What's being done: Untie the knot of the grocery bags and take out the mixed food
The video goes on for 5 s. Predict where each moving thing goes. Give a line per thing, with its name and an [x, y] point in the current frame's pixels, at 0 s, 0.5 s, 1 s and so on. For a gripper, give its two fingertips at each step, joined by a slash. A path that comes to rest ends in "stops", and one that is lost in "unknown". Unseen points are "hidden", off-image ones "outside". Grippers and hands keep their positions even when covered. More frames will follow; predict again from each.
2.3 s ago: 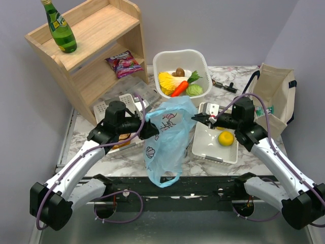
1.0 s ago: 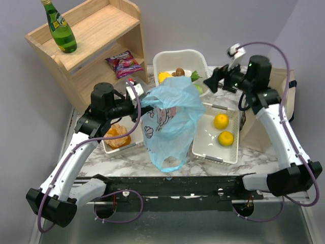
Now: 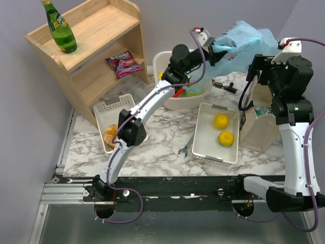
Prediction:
light blue plastic grocery bag: [237, 53] [232, 55] [228, 57] [227, 53] [231, 65] [234, 65] stops
orange Fox's candy packet: hidden hidden hidden hidden hidden hidden hidden hidden [270, 96] [258, 85] [237, 66]
robot's left gripper: [227, 43]/[228, 44] [207, 42]/[221, 53] [173, 35]/[190, 51] [166, 60]/[181, 76] [163, 71]/[177, 87] [159, 81]/[172, 98] [155, 85]/[169, 102] [153, 87]/[166, 104] [153, 87]/[167, 104] [154, 87]/[167, 104] [166, 72]/[178, 90]
robot's right gripper: [250, 66]/[274, 67] [244, 82]/[265, 81] [245, 61]/[245, 61] [244, 36]/[260, 35] [250, 62]/[272, 60] [256, 102]/[273, 103] [244, 120]/[261, 121] [252, 128]/[254, 128] [265, 100]/[266, 100] [273, 72]/[274, 72] [250, 49]/[251, 49]

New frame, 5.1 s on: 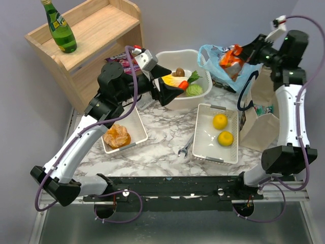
orange Fox's candy packet: [232, 62] [192, 77] [174, 94] [170, 103] [165, 112] [163, 112] [162, 113] hidden hidden hidden hidden
robot's left gripper: [172, 71]/[184, 89] [175, 73]/[191, 84] [174, 92]/[175, 92] [162, 107]/[163, 109] [161, 106]/[161, 122] [157, 101]/[162, 120] [145, 107]/[146, 108] [107, 79]/[108, 80] [91, 74]/[92, 76] [91, 74]/[102, 92] [92, 79]/[103, 97]
robot's right gripper: [234, 51]/[235, 51] [190, 67]/[190, 67] [176, 82]/[185, 77] [178, 109]/[182, 90] [171, 117]/[171, 115] [171, 121]/[171, 118] [170, 126]/[175, 105] [172, 118]/[181, 99] stops

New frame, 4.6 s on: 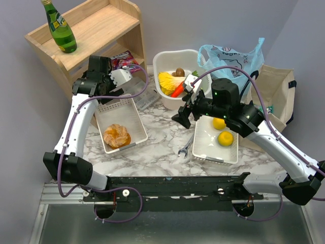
robot's left gripper: [93, 77]/[104, 95] [91, 77]/[102, 95] [108, 81]/[117, 100] [128, 88]/[137, 108] [138, 90]/[146, 111] [135, 93]/[143, 113] [135, 93]/[143, 113] [136, 93]/[144, 113] [137, 95]/[144, 115] stops
robot's right gripper: [172, 117]/[182, 99] [172, 116]/[182, 98] [183, 92]/[198, 79] [249, 76]/[268, 75] [260, 104]/[274, 105] [244, 131]/[262, 132] [242, 139]/[255, 140] [246, 123]/[260, 124] [246, 117]/[260, 118] [254, 118]/[255, 118] [261, 110]/[262, 110]

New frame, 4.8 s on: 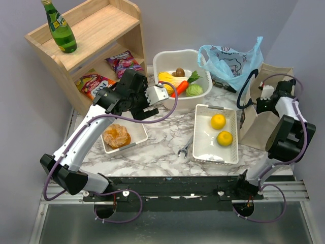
teal candy packet: hidden [267, 91] [266, 65] [226, 55] [173, 97] [168, 109] [167, 112] [167, 105] [164, 106] [165, 104] hidden
robot's left gripper: [138, 95]/[145, 114] [138, 95]/[146, 115] [143, 94]/[152, 113] [150, 81]/[153, 108] [166, 101]/[157, 122] [170, 109]/[165, 119] [160, 106]/[160, 111] [165, 100]/[167, 106] [161, 97]/[165, 117] [146, 93]/[147, 95] [106, 69]/[108, 70]
robot's right gripper: [256, 118]/[258, 118] [262, 102]/[264, 102] [278, 63]/[280, 63] [216, 61]/[217, 61] [177, 107]/[177, 105] [171, 119]/[171, 117] [182, 126]/[184, 105] [170, 110]/[170, 105] [172, 113]/[172, 109] [174, 110]/[182, 94] [175, 106]/[186, 95]

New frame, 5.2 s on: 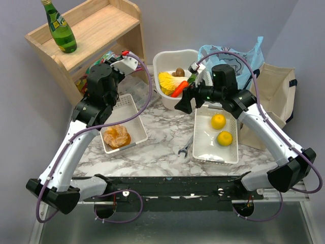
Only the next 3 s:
teal candy packet: [103, 65] [101, 67] [99, 70] [99, 71] [99, 71] hidden [99, 71]
robot's left gripper: [104, 64]/[106, 65] [107, 60]/[109, 61] [100, 64]/[103, 68] [97, 64]/[111, 77] [101, 62]/[118, 77] [122, 65]/[139, 82] [129, 95]/[144, 108]
robot's right gripper: [175, 107]/[185, 96] [175, 108]/[185, 97] [176, 111]/[186, 99] [176, 111]/[186, 100] [176, 112]/[186, 100] [183, 105]/[194, 94] [207, 112]/[223, 104]

